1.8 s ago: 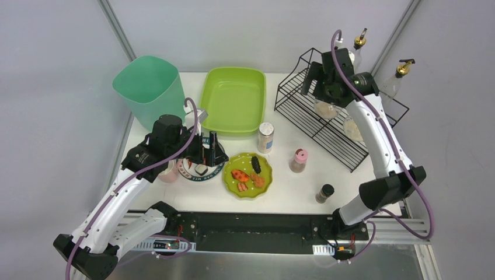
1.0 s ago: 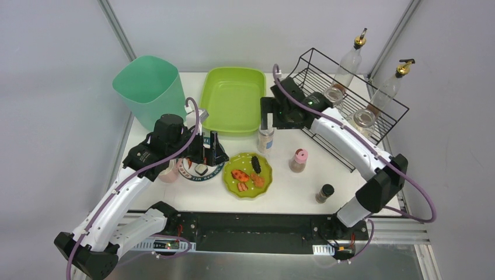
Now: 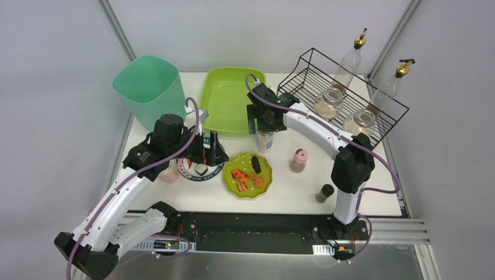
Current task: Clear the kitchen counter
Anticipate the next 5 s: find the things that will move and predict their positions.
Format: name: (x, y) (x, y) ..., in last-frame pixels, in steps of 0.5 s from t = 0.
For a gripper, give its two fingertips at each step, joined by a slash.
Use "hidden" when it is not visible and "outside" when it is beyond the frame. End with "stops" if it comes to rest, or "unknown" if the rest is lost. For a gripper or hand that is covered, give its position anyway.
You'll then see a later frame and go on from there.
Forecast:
tall jar with blue label: (265, 138) (266, 133) (272, 112) (289, 89) (305, 81) (314, 86) (322, 94) (324, 92) stops
robot's right gripper: (255, 132)/(275, 129) (259, 131)/(273, 129) (264, 108)/(279, 107) (288, 73)/(303, 75) (305, 70)/(320, 74) (310, 79)/(325, 82) (318, 86)/(334, 90) (321, 82)/(336, 87) (313, 83)/(335, 89) (307, 87)/(331, 92) (296, 121)/(321, 124)

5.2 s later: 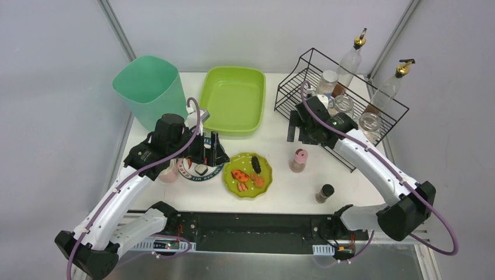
pink-lidded spice shaker: (299, 161) (299, 161) (299, 161) (296, 156) (289, 130) (294, 92) (301, 82) (298, 80) stops
robot's left gripper: (212, 153)/(229, 158) (215, 156)/(233, 159) (215, 156)/(233, 159) (209, 161)/(228, 165) (206, 162)/(225, 165) stops
robot's right gripper: (293, 137)/(318, 139) (290, 146)/(313, 150) (289, 150)/(311, 154) (293, 154)/(303, 156) (287, 126)/(299, 128) (295, 81)/(306, 84) (300, 78)/(311, 81) (297, 74)/(307, 78) (288, 73)/(308, 80) (282, 72)/(304, 79) (287, 99)/(311, 105)

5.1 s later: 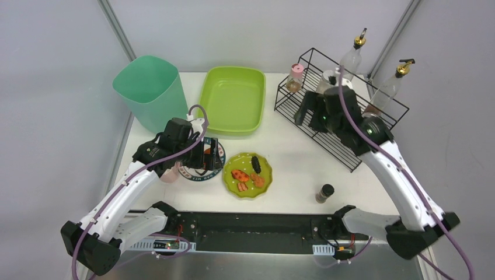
black-lidded pepper shaker: (325, 193) (325, 193) (325, 193) (325, 193) (325, 193) (315, 168) (298, 117) (298, 90) (303, 87) stops
robot's right gripper: (296, 115)/(321, 121) (316, 149)/(340, 158) (323, 170)/(346, 184) (319, 183)/(340, 197) (322, 187)/(331, 193) (316, 169)/(325, 174) (295, 112)/(304, 117) (295, 81)/(304, 86) (304, 82)/(312, 87) (304, 84)/(312, 89) (299, 81)/(315, 91)

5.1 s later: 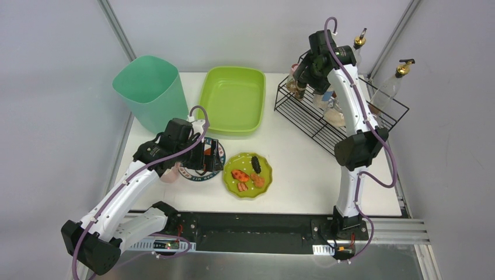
green scalloped plate: (247, 175) (247, 175) (247, 175) (247, 175) (247, 175) (247, 175) (247, 175) (248, 174) (253, 171) (262, 177) (266, 181)
black sea cucumber toy: (256, 164) (256, 164) (256, 164) (256, 164) (256, 164) (256, 164) (256, 164) (257, 164) (263, 163) (272, 169) (277, 172)
red-orange chicken wing toy: (240, 176) (240, 176) (240, 176) (240, 176) (240, 176) (240, 176) (240, 176) (240, 174) (246, 169) (254, 174) (259, 178)
orange fried drumstick toy: (258, 180) (258, 180) (258, 180) (258, 180) (258, 180) (258, 180) (258, 180) (258, 180) (261, 179) (270, 185) (275, 188)
striped bacon piece toy: (242, 186) (242, 186) (242, 186) (242, 186) (242, 186) (242, 186) (242, 186) (242, 185) (244, 180) (253, 186) (258, 190)
robot's left gripper: (203, 164)/(223, 167) (203, 164)/(223, 167) (203, 164)/(222, 167) (200, 162)/(220, 165) (198, 162)/(219, 164) (203, 176)/(223, 171) (204, 185)/(222, 176) (207, 190)/(225, 180) (213, 192)/(231, 182) (222, 188)/(239, 179) (226, 187)/(244, 178)
robot's right gripper: (299, 81)/(315, 92) (288, 79)/(309, 91) (286, 103)/(309, 113) (281, 147)/(300, 154) (270, 169)/(288, 176) (269, 179)/(283, 185) (268, 178)/(277, 182) (269, 178)/(271, 179) (273, 180)/(273, 180) (281, 186)/(281, 186) (287, 190)/(287, 190)

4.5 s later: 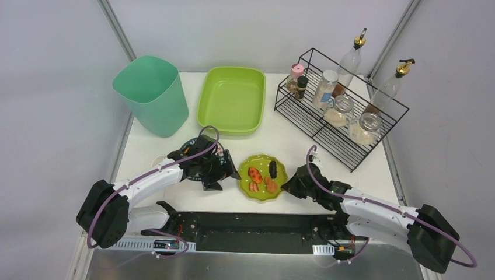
green scalloped plate: (262, 177) (267, 181) (264, 179) (263, 175) (262, 173) (261, 171) (260, 168) (257, 163) (255, 158) (256, 141) (241, 106)
black sea cucumber toy: (273, 169) (278, 172) (275, 170) (273, 166) (273, 164) (272, 162) (271, 159) (266, 151) (262, 146) (263, 128) (245, 92)
red-orange chicken wing toy: (254, 175) (259, 179) (256, 176) (254, 173) (254, 170) (253, 168) (252, 166) (249, 161) (247, 157) (248, 140) (233, 106)
orange fried drumstick toy: (271, 186) (275, 189) (273, 186) (271, 183) (271, 181) (271, 179) (271, 176) (270, 167) (270, 160) (271, 142) (257, 108)
striped bacon piece toy: (254, 186) (258, 190) (255, 188) (253, 185) (252, 184) (252, 182) (253, 180) (251, 175) (250, 170) (252, 154) (239, 120)
robot's left gripper: (223, 187)/(240, 178) (227, 187)/(244, 178) (230, 188)/(246, 178) (236, 182)/(249, 174) (244, 176)/(249, 171) (246, 173)/(248, 170) (244, 168)/(246, 166) (241, 166)/(242, 164) (238, 165)/(240, 163) (243, 147)/(244, 145) (226, 113)/(227, 110)
robot's right gripper: (282, 187)/(282, 187) (287, 190)/(287, 190) (286, 189)/(286, 189) (285, 184)/(285, 184) (285, 183)/(285, 183) (284, 182)/(285, 182) (285, 176)/(285, 176) (281, 164)/(288, 169) (284, 162)/(292, 168) (289, 163)/(297, 170) (288, 167)/(297, 173)

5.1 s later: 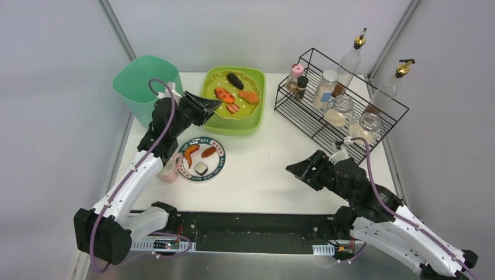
green scalloped plate: (233, 94) (194, 72) (161, 66) (144, 70) (137, 76) (143, 77) (154, 70) (159, 53) (178, 27) (225, 54) (229, 77)
black sea cucumber toy: (235, 80) (194, 59) (158, 53) (140, 58) (135, 64) (148, 72) (165, 78) hidden hidden hidden hidden
red-orange chicken wing toy: (224, 95) (187, 74) (155, 69) (138, 72) (132, 77) (146, 83) (164, 87) hidden hidden hidden hidden
orange fried drumstick toy: (249, 97) (212, 70) (178, 62) (161, 67) (155, 74) (163, 82) (175, 86) hidden hidden hidden hidden
striped bacon piece toy: (232, 108) (198, 85) (168, 77) (153, 80) (153, 86) (160, 92) (167, 94) hidden hidden hidden hidden
robot's left gripper: (218, 104)/(220, 101) (184, 79)/(185, 75) (147, 74)/(147, 71) (138, 86)/(139, 81) (128, 86)/(130, 82) (127, 84)/(130, 81) (129, 74)/(133, 73) (135, 50)/(140, 50) (171, 20)/(177, 20) (208, 43)/(213, 43) (210, 71)/(213, 69)
robot's right gripper: (287, 167)/(296, 174) (283, 171)/(292, 177) (279, 172)/(288, 178) (276, 173)/(286, 179) (277, 174)/(287, 179) (279, 176)/(288, 182) (280, 177)/(289, 183) (280, 178)/(290, 184) (278, 179)/(289, 185) (280, 179)/(290, 185) (282, 182)/(292, 188)

